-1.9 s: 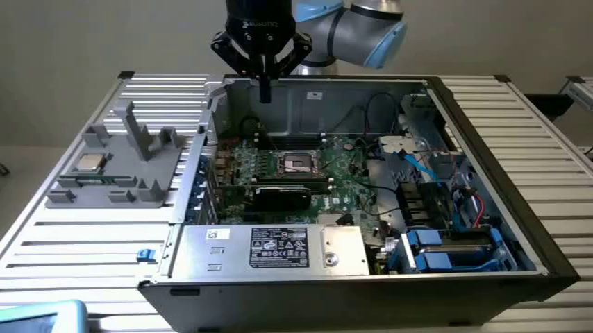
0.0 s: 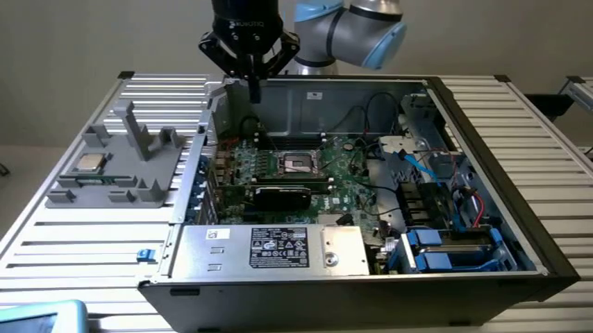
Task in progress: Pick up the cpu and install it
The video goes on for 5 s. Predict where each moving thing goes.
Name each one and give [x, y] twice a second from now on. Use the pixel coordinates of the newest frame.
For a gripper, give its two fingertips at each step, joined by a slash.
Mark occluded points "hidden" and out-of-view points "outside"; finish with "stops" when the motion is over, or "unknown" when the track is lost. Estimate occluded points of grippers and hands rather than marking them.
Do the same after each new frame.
gripper: [257, 100]/[256, 100] [241, 100]/[241, 100] [227, 100]/[226, 100] [211, 100]/[211, 100] [196, 101]/[196, 101] [181, 102]/[181, 102] [167, 103]/[166, 103] [157, 100]/[156, 100] [149, 95]/[148, 95] [136, 94]/[135, 94] [123, 95]/[122, 95]

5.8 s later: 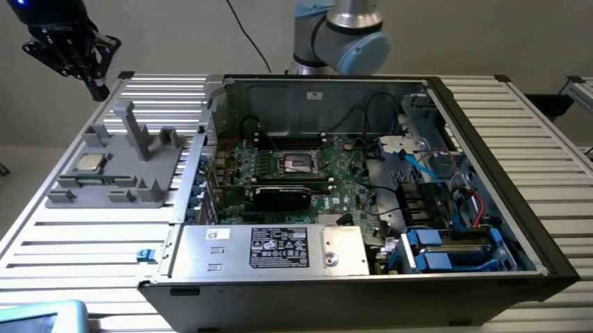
gripper: [102, 98]/[102, 98] [89, 100]/[89, 100] [77, 101]/[76, 101] [65, 103]/[64, 103] [53, 104]/[52, 104] [50, 101]/[50, 101] stops

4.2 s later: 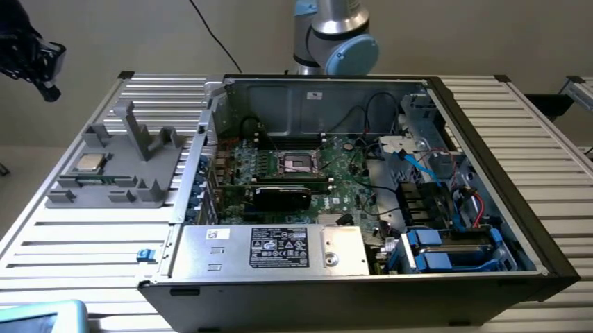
gripper: [54, 98]/[54, 98] [54, 99]/[54, 99] [55, 99]/[54, 99] [55, 99]/[54, 99] [55, 99]/[54, 99] [56, 99]/[53, 99] [63, 99]/[46, 99] [68, 97]/[39, 98] [71, 96]/[31, 97] [68, 100]/[27, 100] [70, 104]/[30, 104]

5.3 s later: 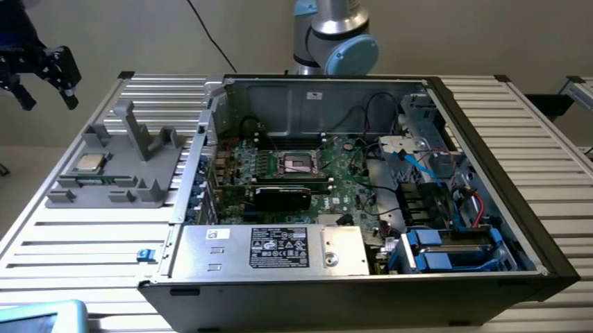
gripper: [72, 107]/[32, 107] [76, 110]/[36, 110] [76, 113]/[36, 113] [78, 117]/[38, 118] [80, 121]/[41, 122] [81, 126]/[43, 126] [82, 130]/[44, 130] [84, 134]/[46, 135] [87, 138]/[50, 138] [90, 141]/[53, 142] [91, 145]/[54, 145]

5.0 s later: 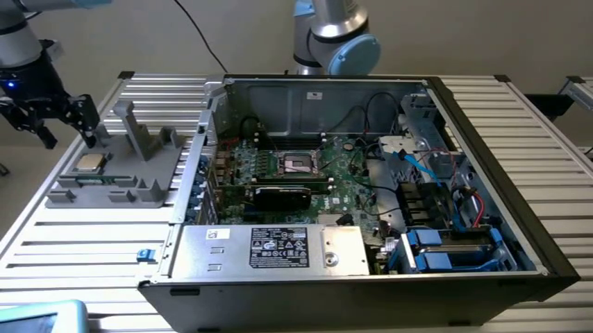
gripper: [91, 145]/[54, 145] [93, 148]/[57, 149] [97, 152]/[61, 152] [100, 154]/[64, 155] [102, 155]/[66, 156] stops

